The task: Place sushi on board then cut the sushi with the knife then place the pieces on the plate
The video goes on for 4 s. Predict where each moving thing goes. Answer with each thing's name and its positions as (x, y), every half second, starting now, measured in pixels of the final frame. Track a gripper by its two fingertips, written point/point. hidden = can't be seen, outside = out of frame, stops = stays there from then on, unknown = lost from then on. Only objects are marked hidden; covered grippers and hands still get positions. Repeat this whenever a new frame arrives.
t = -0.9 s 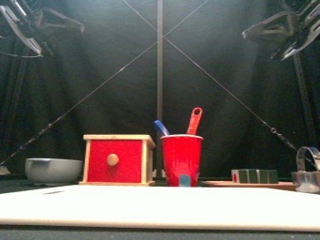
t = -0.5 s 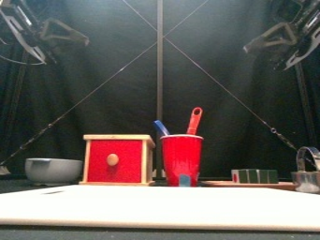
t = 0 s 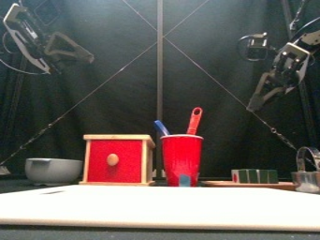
green toy sushi roll: (254, 176) (254, 176) (254, 176) (254, 176) (254, 175) (254, 166) (255, 137) (252, 125) (231, 129)
robot's left gripper: (83, 58)/(83, 58) (82, 62)/(82, 62) (81, 65)/(81, 65) (80, 68)/(80, 68) (80, 70)/(80, 70) (80, 70)/(80, 70) (80, 70)/(80, 70) (80, 72)/(80, 71) (76, 80)/(75, 80)
robot's right gripper: (248, 116)/(248, 117) (248, 136)/(247, 139) (250, 163)/(242, 161) (250, 176)/(243, 174) (254, 184)/(246, 182) (250, 159)/(248, 163) (246, 132)/(255, 142) (237, 115)/(252, 130) (206, 124)/(231, 139)

